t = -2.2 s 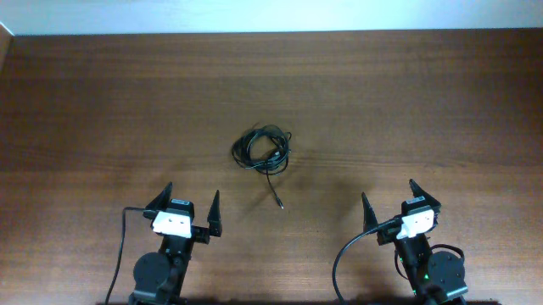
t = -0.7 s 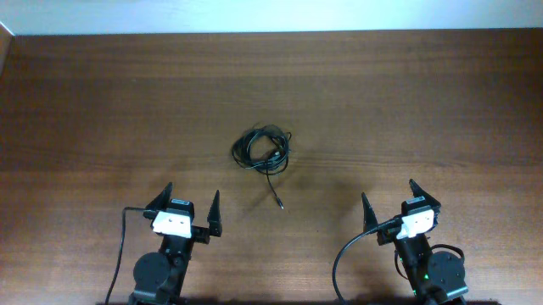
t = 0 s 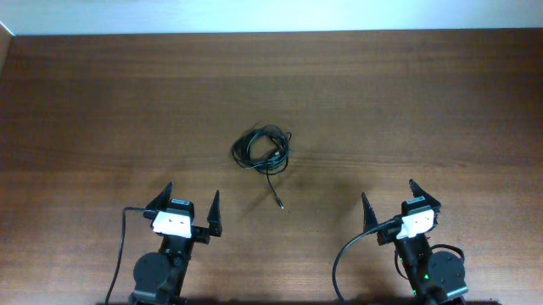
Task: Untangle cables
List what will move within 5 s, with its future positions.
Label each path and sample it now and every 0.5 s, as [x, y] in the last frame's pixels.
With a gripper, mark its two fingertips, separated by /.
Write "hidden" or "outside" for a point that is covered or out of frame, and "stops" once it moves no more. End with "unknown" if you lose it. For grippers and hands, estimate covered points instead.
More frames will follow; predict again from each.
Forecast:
robot's left gripper: [172, 184]/[216, 192] [172, 184]/[216, 192] [172, 184]/[216, 192] [172, 184]/[216, 192] [172, 184]/[216, 192] [169, 189]/[215, 198] [191, 129]/[237, 141] [238, 130]/[239, 130] [235, 142]/[248, 140] [236, 158]/[239, 157] [224, 153]/[224, 153]

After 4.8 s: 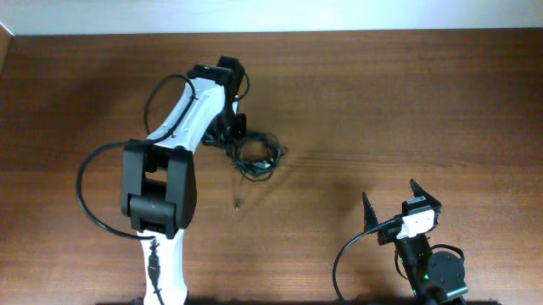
tangled black cables: [256, 158] [253, 163] [259, 171] [283, 170] [292, 164] [283, 167] [283, 167] [281, 170] [278, 173] [274, 181] [271, 188]
robot's left gripper: [229, 149]/[229, 149] [215, 163]/[237, 163] [238, 169]/[238, 169] [267, 158]/[267, 158] [280, 148]/[280, 148] [252, 160]/[259, 158] [251, 168]/[264, 165] [256, 168]/[256, 168] [240, 181]/[240, 181] [223, 144]/[223, 144] [234, 150]/[252, 149]
robot's right gripper: [365, 193]/[409, 181] [365, 193]/[409, 181] [365, 193]/[409, 181] [339, 214]/[371, 188] [335, 191]/[370, 177] [309, 178]/[331, 179] [307, 161]/[329, 164] [298, 173]/[307, 173] [302, 173]/[302, 173] [298, 175]/[299, 175] [288, 171]/[307, 174]

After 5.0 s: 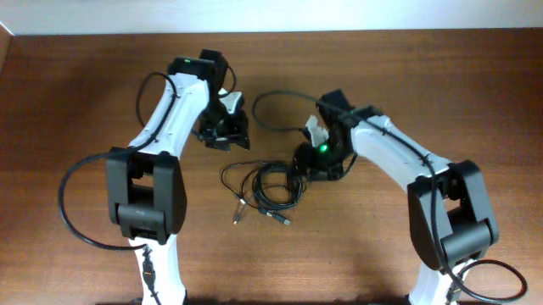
tangled black cables: [271, 188] [273, 189] [274, 188] [274, 188] [274, 188] [264, 185] [254, 173] [282, 171] [298, 196] [290, 186] [282, 178]
robot's left gripper: [230, 149]/[248, 147] [256, 183]/[267, 184] [262, 180]/[262, 180] [262, 179]/[262, 179] [262, 179]/[262, 179] [257, 183]/[257, 183] [253, 173]/[253, 173] [263, 153]/[263, 153] [281, 184]/[281, 184] [280, 173]/[280, 173] [266, 160]/[266, 160]
robot's right gripper: [290, 176]/[305, 179] [313, 185]/[339, 190] [297, 179]/[316, 181] [300, 182]/[320, 182] [305, 188]/[316, 188] [329, 195]/[329, 195] [320, 194]/[337, 200] [327, 176]/[328, 181] [327, 161]/[324, 155] [313, 178]/[323, 183] [293, 195]/[300, 197]

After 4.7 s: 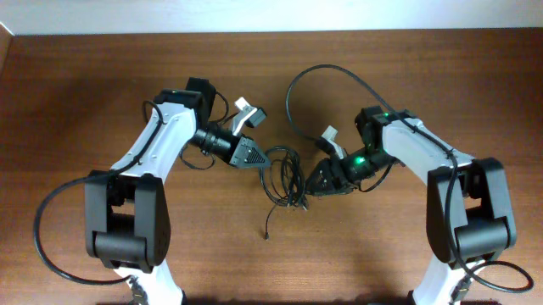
tangled black cables: [285, 180] [279, 177] [273, 174] [269, 173] [264, 178] [264, 186] [266, 188] [271, 188] [276, 189] [276, 191] [284, 190]
robot's left gripper: [269, 162]/[269, 162] [263, 159]/[263, 159] [256, 153]/[256, 153] [218, 164]/[218, 164] [157, 163]/[157, 163] [157, 180]/[163, 156] [224, 169]/[252, 158] [238, 177]/[260, 172] [228, 181]/[228, 181] [229, 173]/[246, 167] [258, 183]/[268, 182]
robot's right gripper: [303, 190]/[312, 193] [285, 196]/[291, 197] [293, 197]/[293, 197] [320, 189]/[320, 189] [417, 191]/[417, 191] [407, 183]/[426, 197] [335, 175]/[365, 181] [281, 177]/[310, 178] [301, 185]/[301, 185] stops

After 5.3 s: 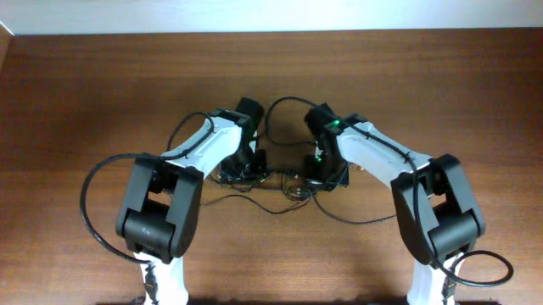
tangled black cables: [293, 188] [332, 185] [319, 189] [300, 193] [287, 194] [275, 194] [267, 194] [266, 193] [268, 192] [266, 193] [264, 194]
robot's left gripper: [251, 184]/[251, 184] [203, 176]/[203, 176] [209, 167]/[220, 163] [253, 172]/[270, 172] [275, 183]/[279, 184] [202, 175]/[208, 174] [196, 181]/[204, 178] [177, 148]/[218, 136] [179, 162]/[219, 150] stops
robot's right gripper: [316, 189]/[316, 189] [354, 195]/[355, 195] [358, 191]/[360, 192] [320, 192]/[323, 193] [315, 191]/[323, 194] [311, 193]/[331, 201] [348, 198]/[383, 205] [354, 185]/[393, 186] [335, 168]/[366, 170] [288, 185]/[316, 182] [260, 189]/[278, 194]

